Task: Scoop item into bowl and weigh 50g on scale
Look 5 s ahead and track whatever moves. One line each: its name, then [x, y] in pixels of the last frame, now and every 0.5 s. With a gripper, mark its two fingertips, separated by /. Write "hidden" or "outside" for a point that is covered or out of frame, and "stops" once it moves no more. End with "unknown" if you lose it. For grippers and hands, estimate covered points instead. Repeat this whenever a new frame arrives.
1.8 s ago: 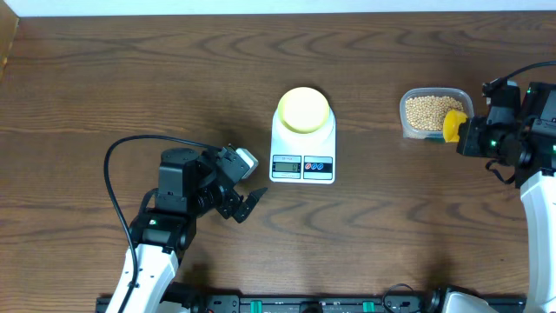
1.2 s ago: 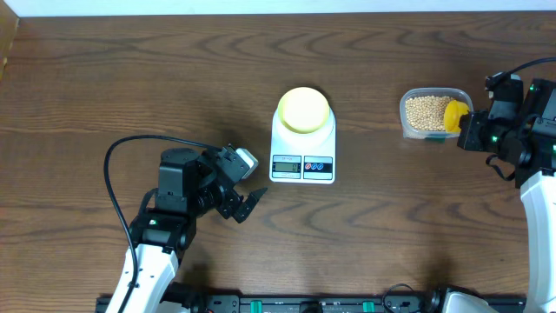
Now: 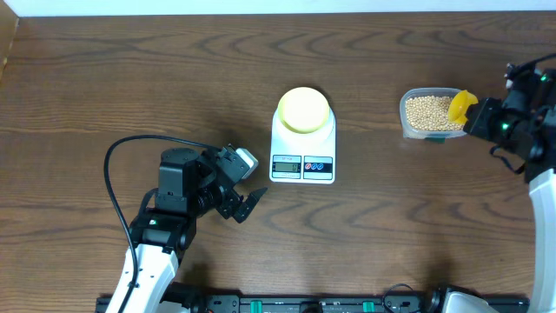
yellow measuring scoop: [463, 107] [469, 103] [467, 109] [464, 109] [461, 109] [458, 109] [456, 110] [455, 112] [449, 114] [444, 115] [441, 115]
robot's right gripper: [471, 108]/[471, 108] [478, 100]/[478, 100] [475, 98]/[475, 98] [471, 80]/[471, 80] [447, 87]/[447, 87] [460, 99]/[460, 99] [465, 102]/[465, 102] [459, 103]/[459, 103] [445, 106]/[445, 106] [432, 108]/[432, 108] [434, 107]/[434, 107]

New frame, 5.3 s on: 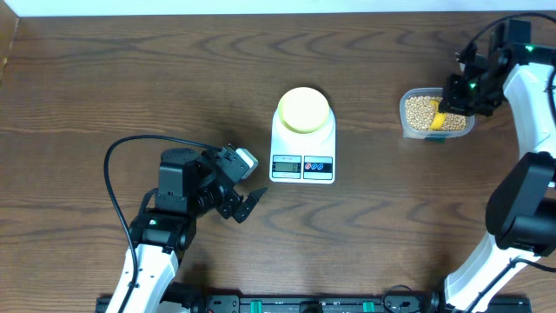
yellow measuring scoop: [439, 115] [434, 114] [442, 115] [454, 108] [450, 104] [441, 102] [402, 93] [357, 85] [325, 88] [315, 93] [313, 96]
robot's right gripper: [442, 107]/[442, 107] [433, 109]/[433, 109] [451, 110]/[451, 110] [471, 105]/[471, 105] [467, 103]/[467, 103] [459, 101]/[459, 101] [418, 91]/[418, 91] [372, 78]/[372, 78] [337, 88]/[337, 88] [330, 80]/[330, 80] [319, 89]/[319, 89]

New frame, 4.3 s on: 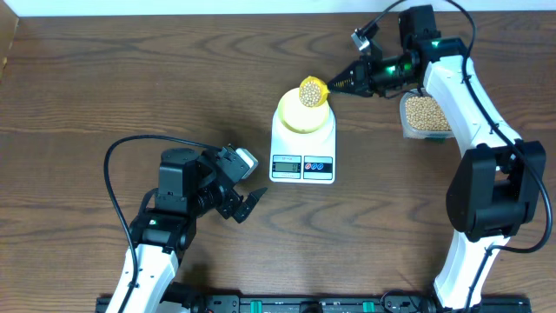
yellow measuring scoop: [315, 91] [314, 95] [312, 98] [311, 102] [309, 99] hidden [468, 87] [465, 100] [462, 107] [456, 112] [443, 114]
robot's right gripper: [330, 85]/[330, 85] [322, 85]/[322, 85] [320, 90]/[320, 90] [309, 91]/[309, 91] [308, 89]/[308, 89] [373, 57]/[373, 57] [472, 78]/[472, 78] [467, 93]/[467, 93] [470, 93]/[470, 93] [456, 103]/[456, 103] [436, 107]/[436, 107]

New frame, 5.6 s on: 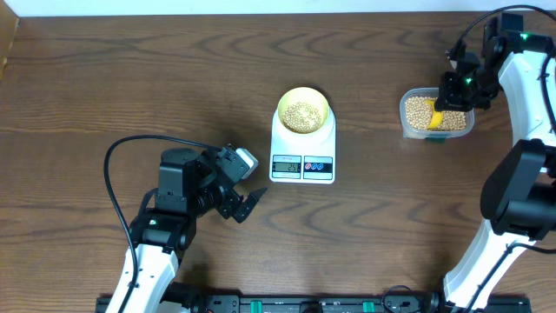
yellow measuring scoop: [434, 114] [434, 114] [435, 115] [448, 106] [438, 87] [379, 73] [313, 76] [309, 85] [307, 96] [309, 98] [310, 93]
robot's right gripper: [437, 107]/[437, 107] [437, 106]/[437, 106] [444, 109]/[444, 109] [469, 104]/[469, 104] [465, 87]/[465, 87] [390, 70]/[390, 70] [332, 72]/[332, 72] [325, 80]/[325, 80] [317, 86]/[317, 86] stops

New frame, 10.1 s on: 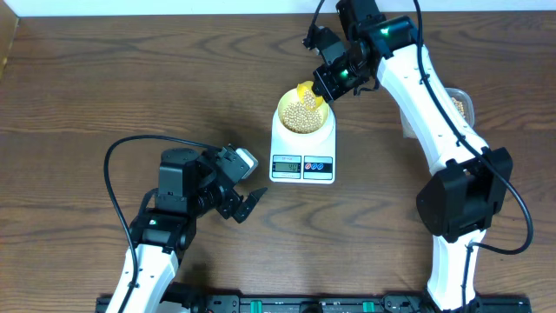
robot's right gripper: [316, 90]/[316, 90] [316, 90]/[316, 90] [311, 92]/[311, 92] [310, 87]/[310, 87] [311, 85]/[311, 85] [322, 80]/[322, 80] [316, 86]/[316, 86] [315, 89]/[315, 89] [314, 89]/[314, 89] [311, 92]/[311, 92] [310, 94]/[310, 94]

